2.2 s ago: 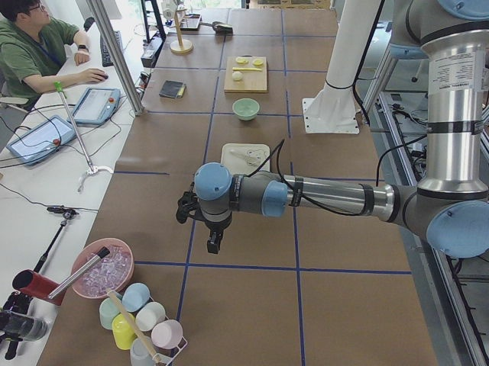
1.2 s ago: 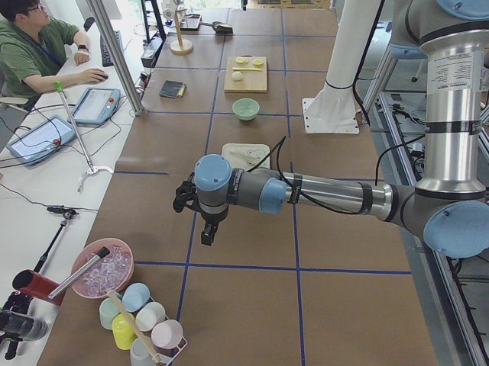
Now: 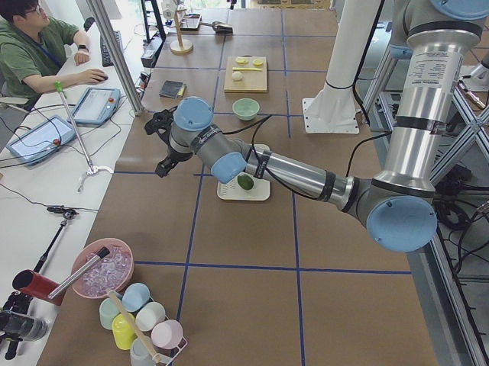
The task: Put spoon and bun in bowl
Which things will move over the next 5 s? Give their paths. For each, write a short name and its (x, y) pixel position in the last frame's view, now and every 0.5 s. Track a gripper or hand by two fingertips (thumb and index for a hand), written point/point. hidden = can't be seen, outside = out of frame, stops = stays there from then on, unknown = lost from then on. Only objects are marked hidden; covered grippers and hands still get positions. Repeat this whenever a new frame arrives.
white spoon: hidden hidden (246, 156) (246, 156) (246, 156) (246, 156) (245, 153) (242, 140) (238, 128) (236, 115) (239, 105)
left gripper: (159, 176)/(162, 174) (183, 159)/(186, 157) (204, 147)/(208, 146) (220, 150)/(224, 150) (229, 153)/(232, 154) (230, 155)/(233, 155) (231, 154)/(234, 155) (229, 142)/(232, 142) (227, 129)/(229, 129) (227, 117)/(229, 117) (231, 108)/(234, 107)

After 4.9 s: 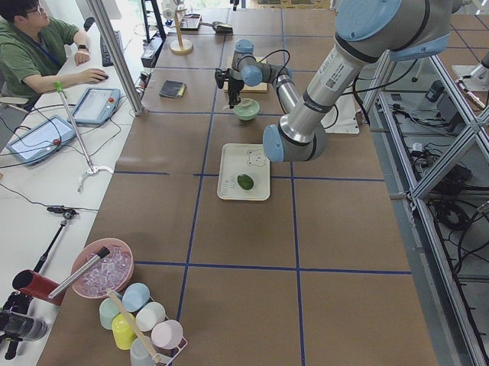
left gripper: (231, 108)/(233, 107) (236, 111)/(239, 109) (242, 114)/(244, 111) (215, 140)/(215, 138) (187, 168)/(185, 165) (185, 216)/(185, 213) (197, 274)/(201, 272) (200, 283)/(204, 281) stops
right gripper: (233, 11)/(235, 10) (233, 11)/(235, 10) (233, 11)/(235, 10) (232, 14)/(235, 13) (232, 18)/(234, 16) (233, 32)/(236, 31) (237, 53)/(240, 51) (242, 73)/(244, 71) (240, 74)/(243, 72) (239, 75)/(241, 73) (237, 75)/(239, 73)

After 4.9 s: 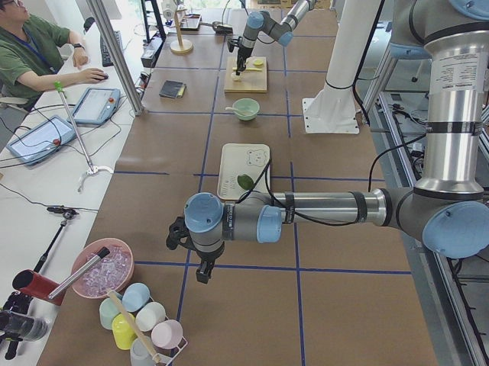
round white bun: (237, 75) (237, 77) (242, 91) (247, 106) stops
right gripper: (237, 75)/(239, 73) (235, 77)/(238, 75) (241, 90)/(244, 87) (246, 102)/(249, 100) (233, 85)/(236, 83) (216, 60)/(219, 57) (221, 23)/(224, 22) (239, 16)/(242, 15) outside outside outside
hand, bare wrist on the right: (100, 72)/(108, 75) (91, 64)/(99, 65) (67, 45)/(74, 43) (42, 26)/(49, 22) stops

